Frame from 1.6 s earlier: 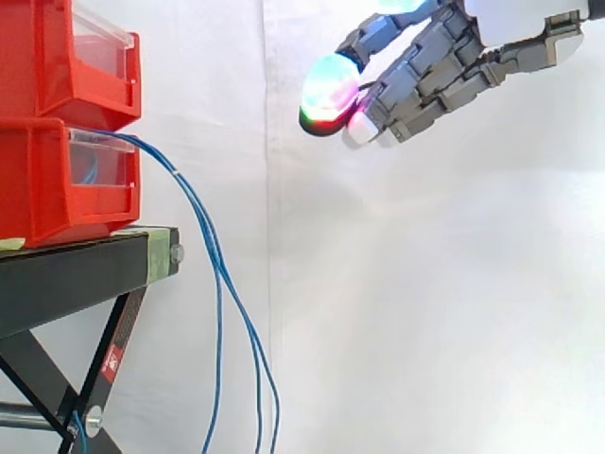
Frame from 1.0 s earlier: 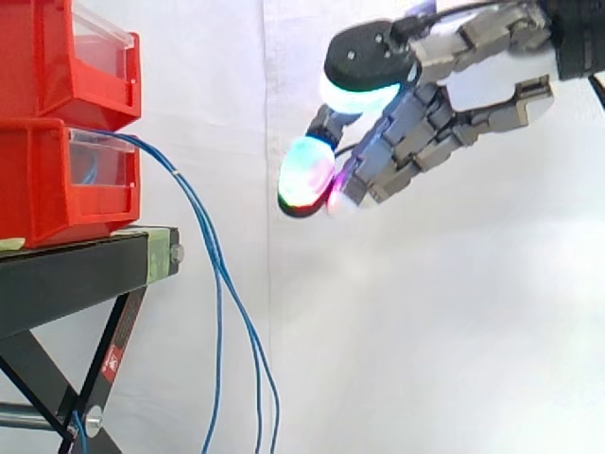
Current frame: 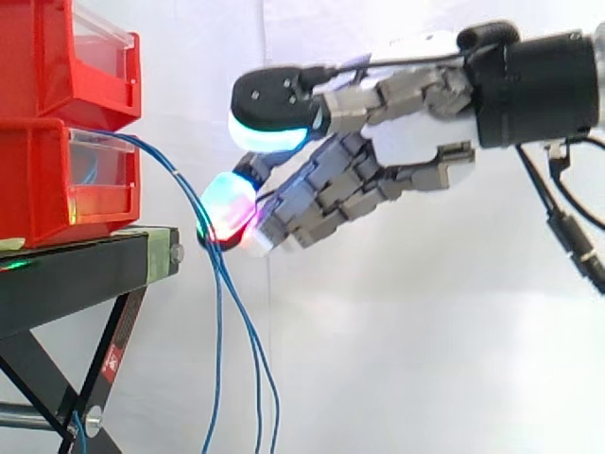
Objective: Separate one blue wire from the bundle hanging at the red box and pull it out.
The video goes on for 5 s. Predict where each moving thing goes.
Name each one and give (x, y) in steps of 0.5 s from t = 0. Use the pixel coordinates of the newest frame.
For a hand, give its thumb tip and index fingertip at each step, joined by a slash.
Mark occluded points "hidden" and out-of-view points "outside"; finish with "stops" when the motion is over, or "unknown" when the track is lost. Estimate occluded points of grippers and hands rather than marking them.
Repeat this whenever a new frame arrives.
five-fingered robot hand: (243, 134)/(215, 216) (216, 127)/(187, 204) (189, 119)/(160, 193) (180, 126)/(152, 198) (169, 155)/(140, 227) (170, 128)/(135, 203) (170, 136)/(136, 199) (180, 117)/(149, 168) (176, 147)/(149, 197) (173, 163)/(146, 213) (172, 162)/(142, 206)

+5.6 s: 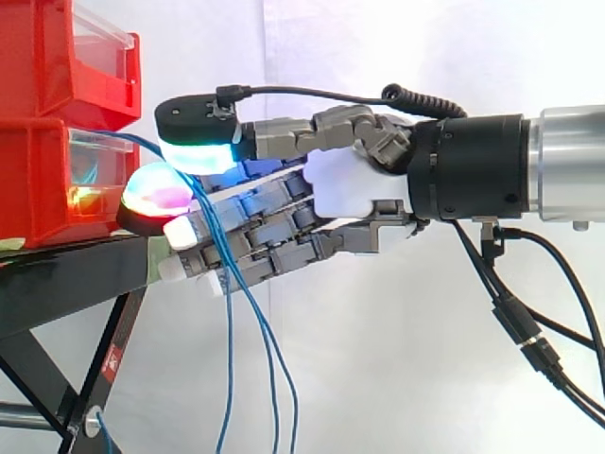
blue wire bundle: (238, 279) (250, 271) (260, 266) (279, 266) (308, 269) (319, 260) (329, 254) (345, 246) (360, 237) (371, 227) (381, 218)
five-fingered robot hand: (172, 158)/(138, 191) (169, 148)/(135, 175) (166, 140)/(132, 164) (166, 148)/(133, 173) (168, 165)/(136, 191) (171, 159)/(138, 186) (179, 152)/(146, 180) (196, 148)/(164, 176) (210, 134)/(181, 166) (219, 115)/(194, 153) (228, 96)/(207, 140)

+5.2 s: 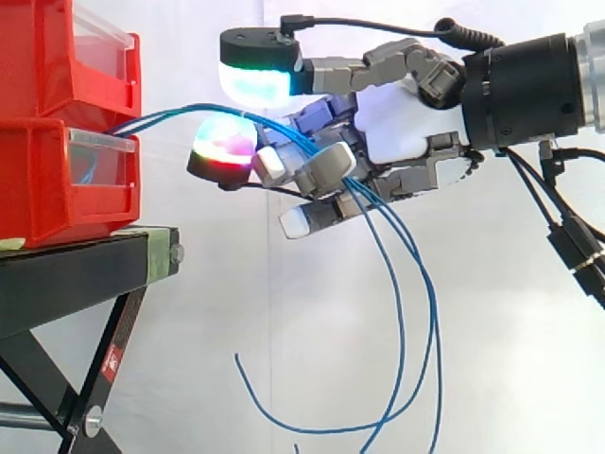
five-fingered robot hand: (232, 89)/(213, 135) (232, 93)/(215, 133) (232, 94)/(216, 133) (232, 92)/(216, 133) (235, 107)/(219, 135) (235, 105)/(222, 136) (234, 92)/(224, 136) (238, 96)/(228, 134) (241, 101)/(232, 131) (241, 91)/(234, 131) (242, 94)/(237, 131)

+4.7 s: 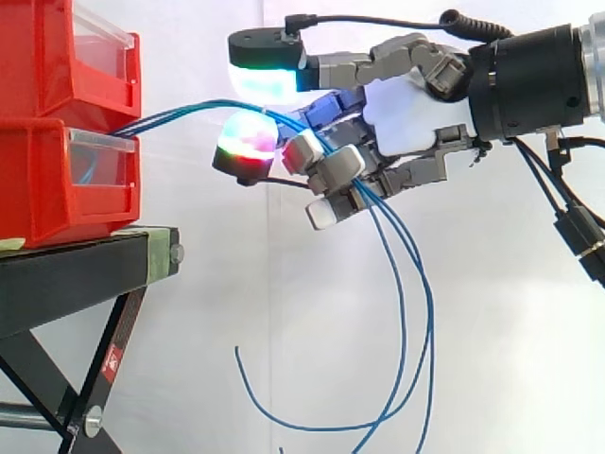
blue wire bundle: (388, 212) (391, 212) (387, 212) (379, 209) (380, 211) (383, 211) (381, 212) (379, 211) (382, 210) (385, 208) (374, 218)
five-fingered robot hand: (241, 86)/(235, 131) (242, 97)/(237, 131) (243, 103)/(237, 130) (247, 113)/(237, 126) (241, 82)/(238, 125) (242, 92)/(238, 126) (251, 119)/(240, 125) (243, 88)/(241, 124) (242, 75)/(243, 122) (240, 84)/(244, 124) (244, 100)/(240, 125)

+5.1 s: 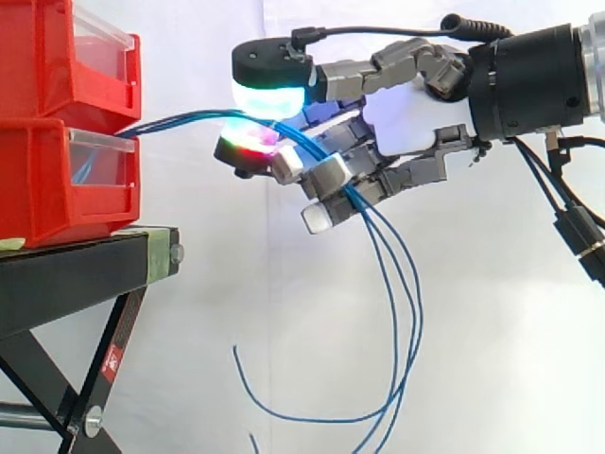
blue wire bundle: (372, 220) (376, 223) (380, 227) (385, 233) (387, 237) (387, 240) (379, 240) (379, 238) stops
five-fingered robot hand: (245, 104)/(239, 126) (247, 121)/(239, 131) (251, 141)/(240, 139) (259, 164)/(247, 159) (262, 171)/(251, 172) (259, 169)/(254, 182) (252, 136)/(261, 183) (250, 128)/(259, 176) (249, 123)/(255, 166) (251, 134)/(253, 166) (251, 136)/(252, 166)

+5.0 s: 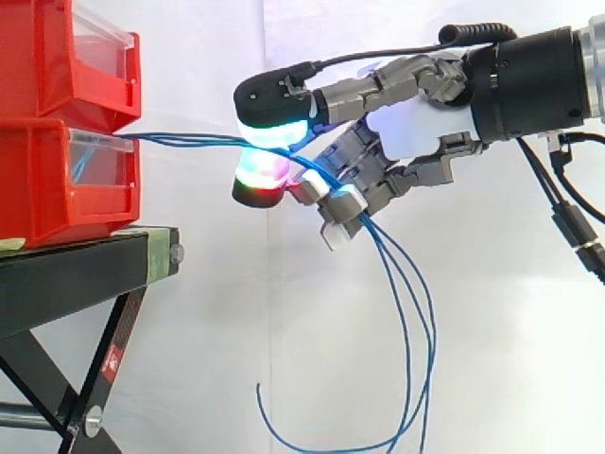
blue wire bundle: (378, 236) (379, 235) (380, 234) (383, 235) (381, 236) (398, 230) (387, 233) (378, 235) stops
robot's hand: (270, 139) (290, 174) (289, 178) (269, 140) (293, 169) (269, 140) (269, 135) (268, 133) (270, 137) (270, 139) (290, 169)

